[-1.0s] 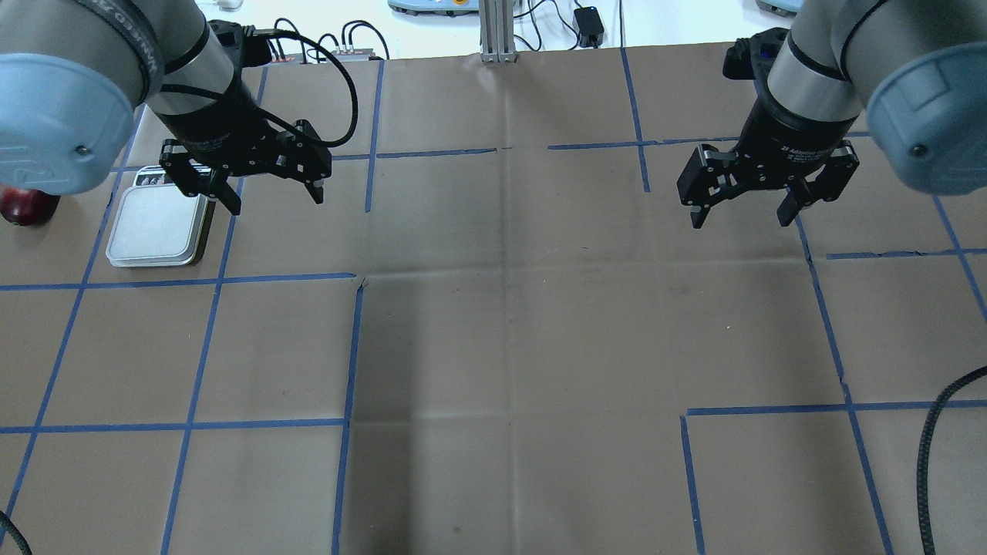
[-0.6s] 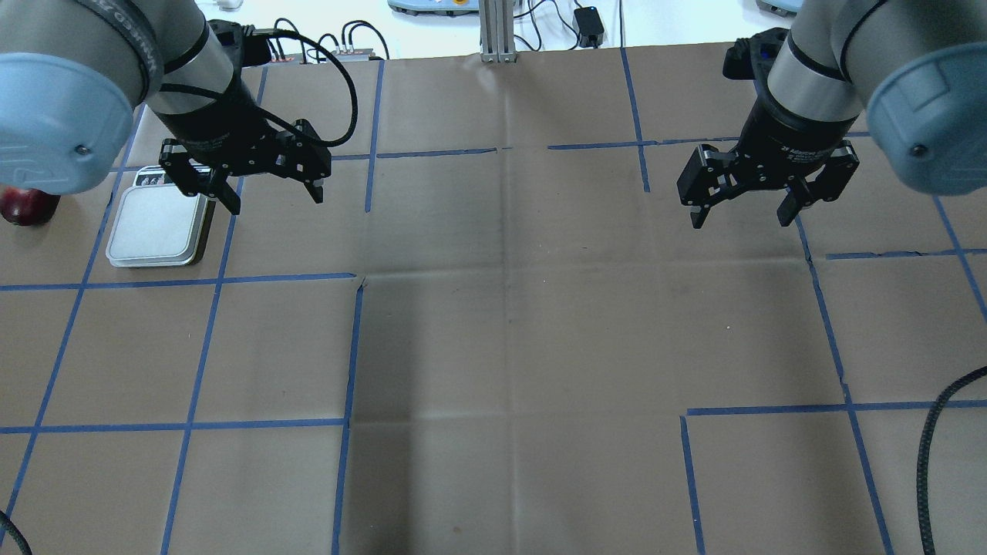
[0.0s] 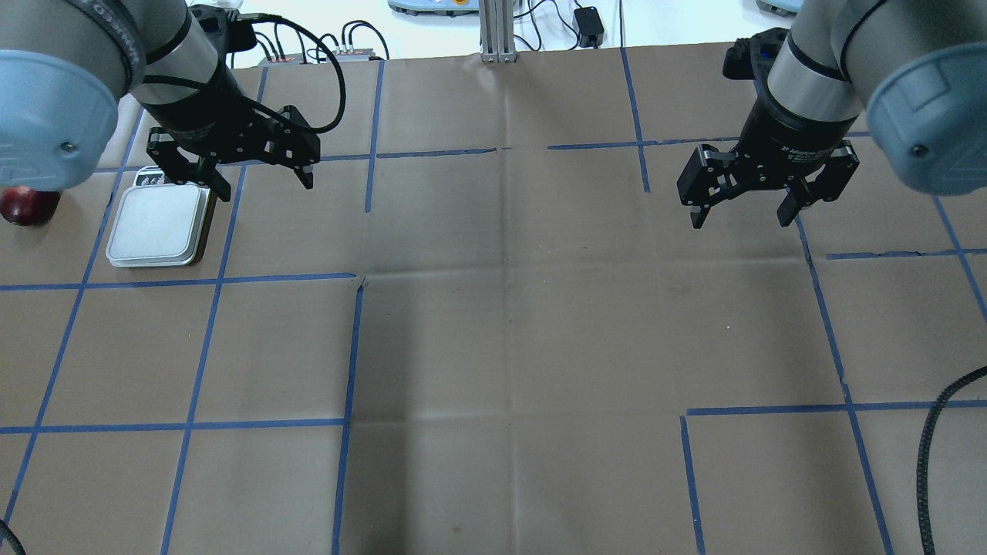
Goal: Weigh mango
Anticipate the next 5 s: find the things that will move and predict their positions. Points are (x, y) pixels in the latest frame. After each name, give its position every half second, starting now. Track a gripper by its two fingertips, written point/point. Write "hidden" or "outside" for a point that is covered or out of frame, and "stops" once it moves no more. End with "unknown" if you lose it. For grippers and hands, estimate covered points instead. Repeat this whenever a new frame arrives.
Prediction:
dark red mango: (28, 196) (28, 196) (28, 196) (28, 196) (28, 196) (28, 196) (28, 196) (18, 189) (21, 187) (83, 188) (146, 192)
robot's left gripper: (218, 192)/(292, 178) (87, 170)/(158, 156) outside/(17, 146) outside outside/(17, 155) outside/(42, 185) (7, 203)/(48, 201) (11, 203)/(41, 202) outside/(21, 190) (80, 198)/(116, 192) (140, 203)/(174, 198)

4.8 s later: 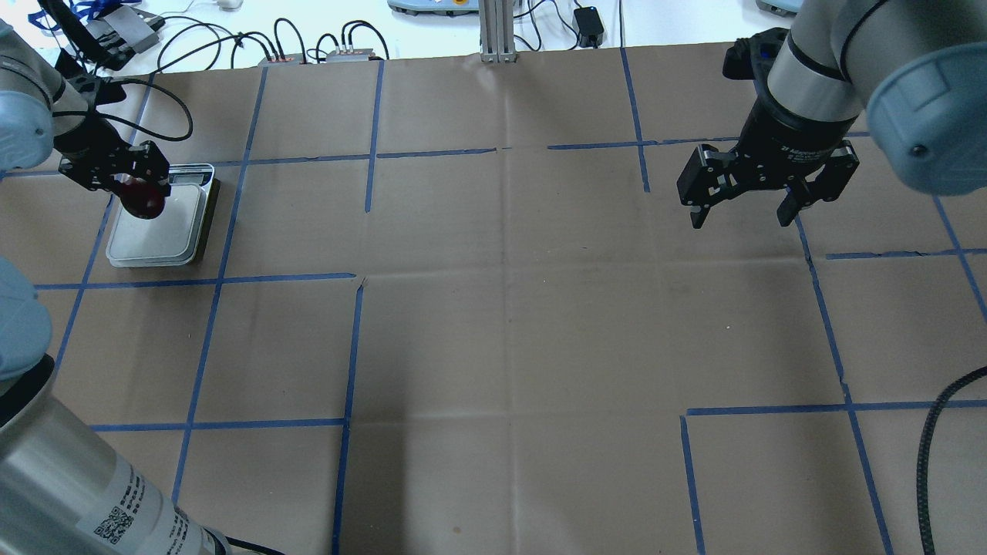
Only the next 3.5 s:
robot's left gripper: (131, 200)/(166, 194) (142, 206)/(176, 200) (119, 193)/(170, 185) (92, 167)/(152, 152) (189, 147)/(257, 130) (243, 197)/(317, 185) (236, 210)/(312, 203) (235, 206)/(312, 199)

